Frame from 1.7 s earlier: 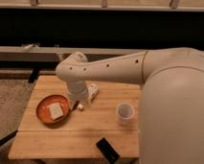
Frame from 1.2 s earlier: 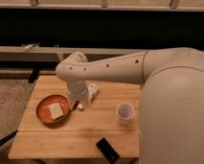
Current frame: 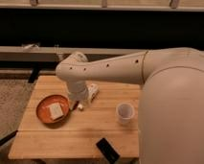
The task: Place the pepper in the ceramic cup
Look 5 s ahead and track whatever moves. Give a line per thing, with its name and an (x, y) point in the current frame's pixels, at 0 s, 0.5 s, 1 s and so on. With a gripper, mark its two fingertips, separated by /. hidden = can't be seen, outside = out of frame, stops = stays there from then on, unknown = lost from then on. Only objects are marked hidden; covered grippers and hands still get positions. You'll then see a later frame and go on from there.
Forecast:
robot's right gripper: (71, 109)/(91, 107) (70, 105)/(90, 103) (65, 97)/(83, 95) (62, 97)/(79, 95) (64, 98)/(81, 97) (67, 98)/(83, 97) (69, 98)/(85, 97) (71, 99)/(86, 99) (70, 101)/(85, 101) (74, 103)/(82, 102) (78, 103)/(79, 103)

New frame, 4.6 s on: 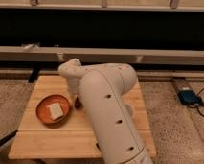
dark red pepper: (77, 103) (78, 103) (77, 97) (82, 96) (95, 103) (106, 102) (118, 101) (127, 104) (126, 105) (123, 107) (124, 110)
robot's right gripper: (76, 103)/(81, 103) (78, 103)/(79, 103) (77, 97)/(79, 97) (82, 95)/(83, 95) (95, 101)/(97, 102) (108, 99)/(110, 99) (119, 98)/(121, 98) (128, 101)/(129, 101) (123, 102)/(132, 105) (114, 100)/(135, 107) (113, 100)/(135, 108)

